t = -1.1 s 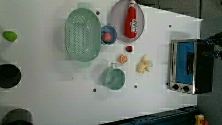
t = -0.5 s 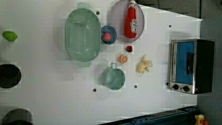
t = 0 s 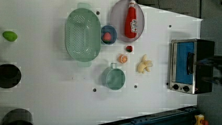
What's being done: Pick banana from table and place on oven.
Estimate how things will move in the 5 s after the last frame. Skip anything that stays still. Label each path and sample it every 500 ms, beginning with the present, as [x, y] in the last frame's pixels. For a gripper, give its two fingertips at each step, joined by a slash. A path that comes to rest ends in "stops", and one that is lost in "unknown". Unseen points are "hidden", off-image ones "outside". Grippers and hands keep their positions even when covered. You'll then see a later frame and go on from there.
peeled toy banana: [144, 65] [144, 65] [144, 65] [144, 65] [145, 64] [148, 62] [167, 60] [202, 58] [221, 58] [220, 64] [218, 71]
black robot gripper: [195, 63]/[202, 79] [152, 65]/[163, 76] [151, 56]/[159, 67] [142, 62]/[150, 72] [138, 67]/[144, 74] [141, 66]/[145, 70] [159, 66]/[163, 70] [195, 63]/[199, 68] [216, 60]/[221, 65] [213, 64]/[219, 68] outside

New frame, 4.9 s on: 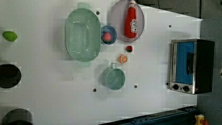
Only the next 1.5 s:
peeled toy banana: [221, 72] [208, 67] stops

